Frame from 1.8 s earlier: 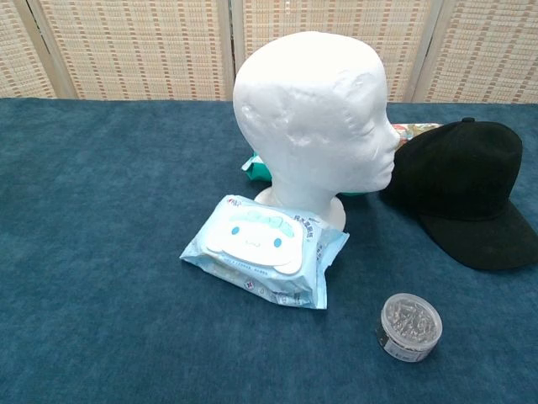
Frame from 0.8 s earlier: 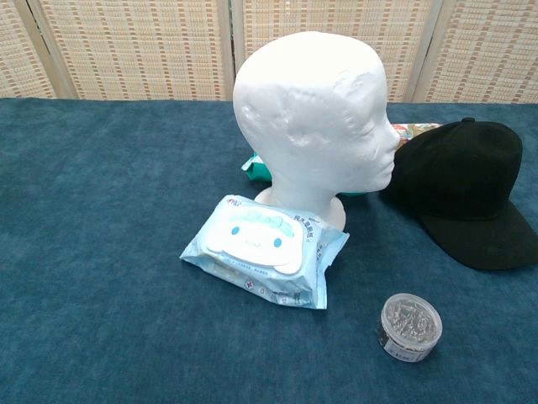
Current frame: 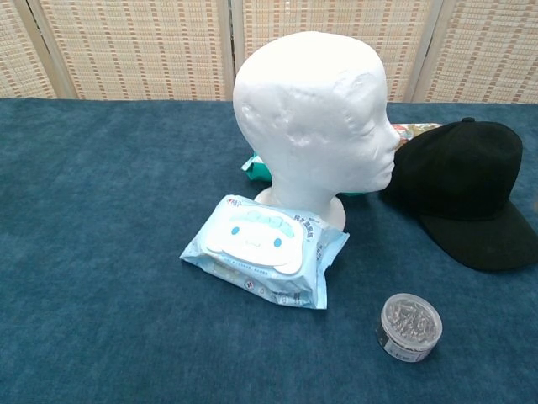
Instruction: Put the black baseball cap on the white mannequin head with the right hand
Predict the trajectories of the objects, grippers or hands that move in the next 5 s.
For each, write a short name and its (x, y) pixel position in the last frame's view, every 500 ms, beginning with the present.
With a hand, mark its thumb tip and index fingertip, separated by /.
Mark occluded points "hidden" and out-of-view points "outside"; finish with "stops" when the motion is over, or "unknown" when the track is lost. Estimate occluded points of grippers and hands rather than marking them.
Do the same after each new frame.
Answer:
black baseball cap: (465, 191) (465, 191) (465, 191) (465, 191) (460, 176) (455, 155) (450, 140) (446, 126) (447, 125) (454, 110) (451, 103)
right robot hand: (536, 263)/(536, 210) (536, 266)/(524, 220) (535, 269)/(514, 227) (526, 267)/(507, 227) (514, 243)/(503, 206) (507, 208)/(500, 174) (501, 183)/(493, 160) (497, 161)/(488, 149) (505, 149)/(500, 141) (536, 87)/(529, 72) outside

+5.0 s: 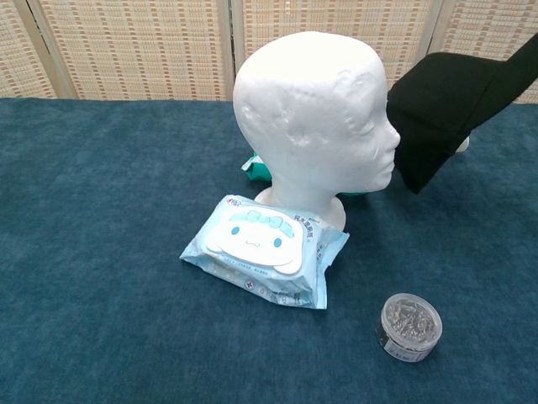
black baseball cap: (451, 103) (417, 59) (382, 17) (336, 4) (281, 0) (226, 0) (199, 8) (238, 15) (266, 32) (290, 39) (307, 47)

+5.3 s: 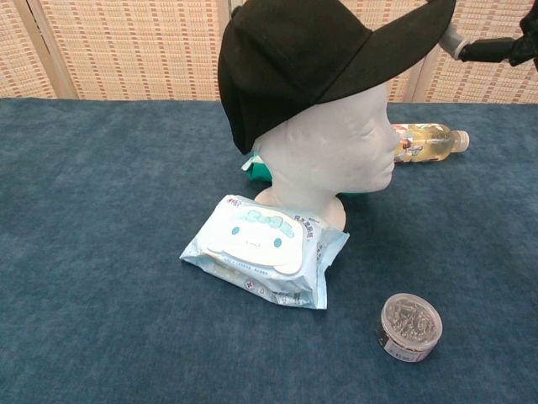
black baseball cap: (311, 56) (310, 48) (320, 50) (330, 64) (334, 77) (333, 82) (336, 92) (338, 98) stops
right robot hand: (437, 19)/(430, 0) (438, 44)/(428, 30) (446, 51)/(436, 38) (456, 47)/(444, 36) (461, 68)/(448, 57) (452, 102)/(440, 88) (457, 117)/(444, 103) (452, 138)/(441, 83) (438, 167)/(429, 45) (472, 157)/(473, 20) outside

